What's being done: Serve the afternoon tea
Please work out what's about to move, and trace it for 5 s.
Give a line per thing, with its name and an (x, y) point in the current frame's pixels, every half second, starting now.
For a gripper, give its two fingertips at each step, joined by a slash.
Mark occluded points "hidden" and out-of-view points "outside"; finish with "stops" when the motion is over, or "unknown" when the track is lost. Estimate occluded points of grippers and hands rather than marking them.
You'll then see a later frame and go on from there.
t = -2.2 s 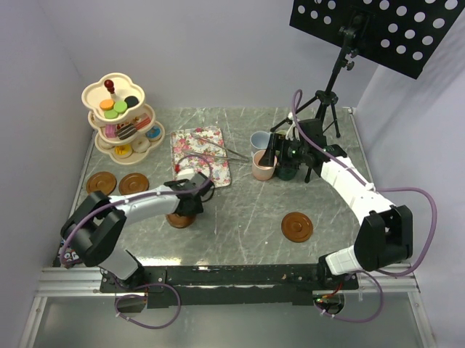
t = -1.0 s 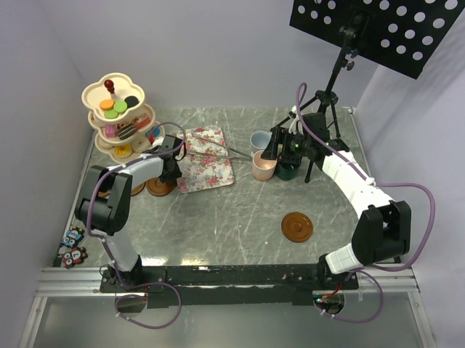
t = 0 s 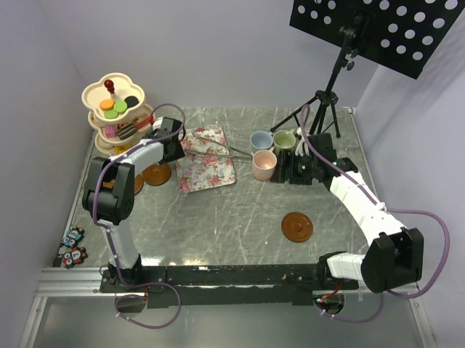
brown wooden coaster: (297, 227) (297, 227) (297, 227) (279, 224) (219, 209) (212, 207) (206, 205) (201, 204) stops
floral tray: (205, 159) (205, 159) (205, 159) (205, 159) (205, 159) (206, 158) (207, 158) (209, 157) (214, 156) (218, 155) (219, 155)
robot's left gripper: (164, 162)/(177, 157) (156, 154)/(179, 146) (141, 165)/(165, 155) (139, 154)/(164, 144) (128, 157)/(154, 147) (151, 164)/(167, 157) (171, 162)/(180, 159) (186, 157)/(190, 156) (187, 154)/(201, 153) (172, 154)/(189, 150) (183, 198)/(200, 196)
robot's right gripper: (271, 179)/(289, 181) (277, 209)/(295, 211) (277, 223)/(295, 227) (264, 227)/(282, 228) (192, 211)/(207, 206) (205, 186)/(221, 180) (225, 167)/(242, 162) (231, 168)/(248, 164) (236, 169)/(254, 165) (236, 170)/(254, 165) (235, 173)/(253, 169)

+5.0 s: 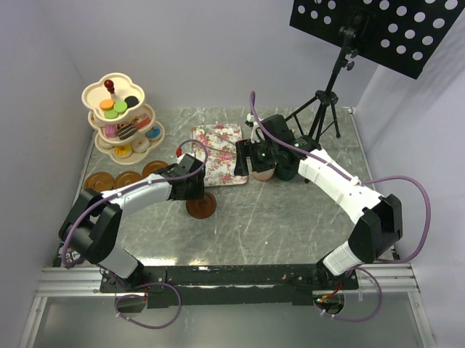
brown wooden coaster: (201, 204) (201, 203) (185, 198) (177, 190) (177, 179) (178, 166) (176, 157) stops
robot's left gripper: (183, 197)/(200, 196) (185, 199)/(197, 198) (170, 199)/(178, 197) (164, 189)/(171, 188) (168, 177)/(174, 176) (170, 162)/(176, 161) (167, 153)/(172, 152) (165, 148)/(178, 144) (159, 160)/(178, 156) (157, 166)/(177, 161) (153, 171)/(174, 166)
robot's right gripper: (235, 173)/(253, 168) (238, 174)/(255, 170) (240, 171)/(257, 167) (240, 170)/(258, 167) (241, 169)/(259, 166) stops

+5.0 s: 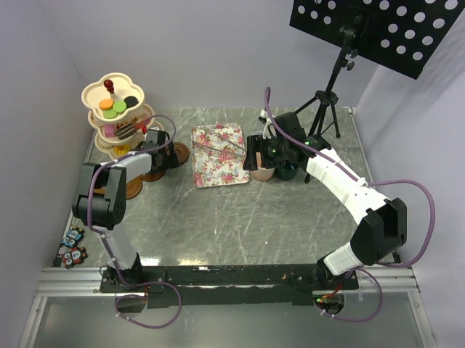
pink cup: (264, 165) (264, 165) (264, 165) (264, 165) (264, 165) (264, 165) (263, 164) (258, 161) (247, 158) (240, 158) (205, 156)
robot's left gripper: (153, 171)/(173, 166) (154, 176)/(174, 170) (154, 159)/(176, 152) (158, 144)/(180, 136) (173, 158)/(195, 150) (174, 156)/(196, 148) (170, 154)/(193, 146) (192, 142)/(215, 135) (225, 153)/(248, 150) (229, 153)/(229, 153) (191, 159)/(191, 159)
robot's right gripper: (244, 167)/(262, 165) (244, 167)/(261, 165) (256, 161)/(274, 159) (271, 158)/(283, 156) (267, 152)/(275, 149) (268, 157)/(272, 155) (271, 158)/(271, 158) (273, 152)/(273, 152) (258, 151)/(258, 151) (251, 151)/(251, 151) (245, 143)/(264, 140)

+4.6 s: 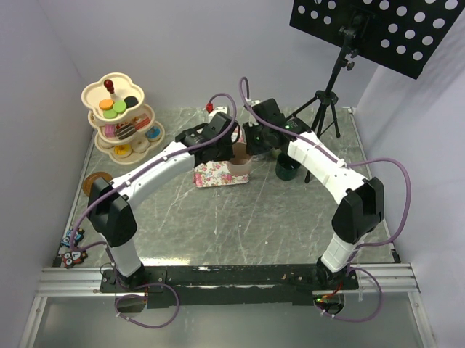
pink cup: (240, 159) (194, 155) (180, 147) (174, 143) stops
dark green cup: (288, 165) (288, 165) (288, 165) (288, 165) (288, 165) (288, 165) (288, 165) (286, 163) (276, 163) (265, 164) (250, 166)
robot's left gripper: (227, 154)/(227, 154) (181, 155)/(181, 155) (168, 145)/(168, 145) (164, 140)/(164, 140) (164, 141)/(164, 141) (156, 142)/(172, 138) (149, 127)/(172, 122) (155, 124)/(179, 119) (210, 112)/(235, 109) (241, 143)/(264, 141) (245, 160)/(245, 160)
robot's right gripper: (248, 152)/(252, 150) (252, 139)/(271, 138) (259, 135)/(277, 135) (260, 135)/(278, 136) (260, 135)/(279, 136) (279, 149)/(298, 150) (291, 157)/(305, 157) (298, 161)/(300, 161) (298, 162)/(298, 162) (275, 156)/(275, 156) (265, 160)/(267, 160)

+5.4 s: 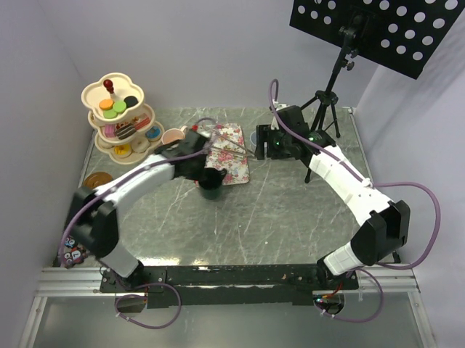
dark green cup: (211, 183) (161, 175) (150, 170) (150, 165) (150, 165) (150, 165) (150, 165) (150, 165) (150, 165) hidden hidden
light green cup: hidden (283, 144) (283, 144) (283, 144) (283, 144) (282, 144) (280, 144) (278, 144) (281, 150) (278, 150) (257, 157)
robot's left gripper: (201, 177)/(201, 177) (149, 170)/(149, 170) (137, 166)/(137, 166) (138, 163)/(138, 163) (133, 162)/(143, 161) (121, 149)/(144, 146) (112, 140)/(137, 134) (111, 141)/(136, 135) (131, 127)/(156, 123) (209, 130)/(231, 128) (232, 147)/(252, 147)
robot's right gripper: (256, 154)/(275, 153) (267, 151)/(286, 151) (272, 149)/(291, 150) (271, 149)/(290, 150) (271, 149)/(291, 150) (272, 142)/(289, 143) (286, 142)/(299, 143) (290, 142)/(292, 142) (293, 147)/(293, 147) (293, 149)/(293, 149) (267, 151)/(267, 151)

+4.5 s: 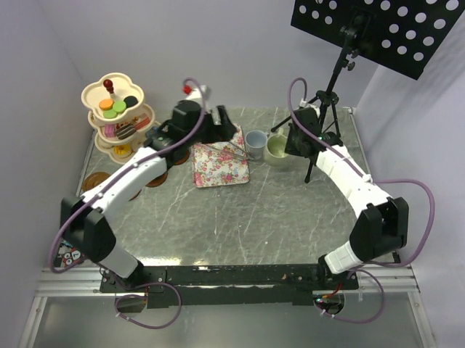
light green cup: (278, 149) (254, 158) (231, 167) (172, 170) (128, 179) (120, 187) (121, 185) (122, 182) stops
robot's left gripper: (214, 131)/(236, 129) (233, 148)/(251, 149) (232, 154)/(232, 154) (142, 155)/(142, 155) (111, 167)/(111, 167) (109, 181)/(109, 181) (111, 176)/(111, 176) (112, 174)/(112, 174) (105, 170)/(116, 172) (94, 157)/(116, 159) (108, 145)/(132, 143)
robot's right gripper: (291, 149)/(291, 149) (267, 150)/(267, 150) (251, 151)/(262, 151) (258, 140)/(277, 141) (274, 139)/(294, 141) (275, 138)/(295, 140) (274, 139)/(293, 142) (274, 138)/(293, 141) (275, 139)/(294, 141) (273, 137)/(292, 139) (265, 136)/(279, 138)

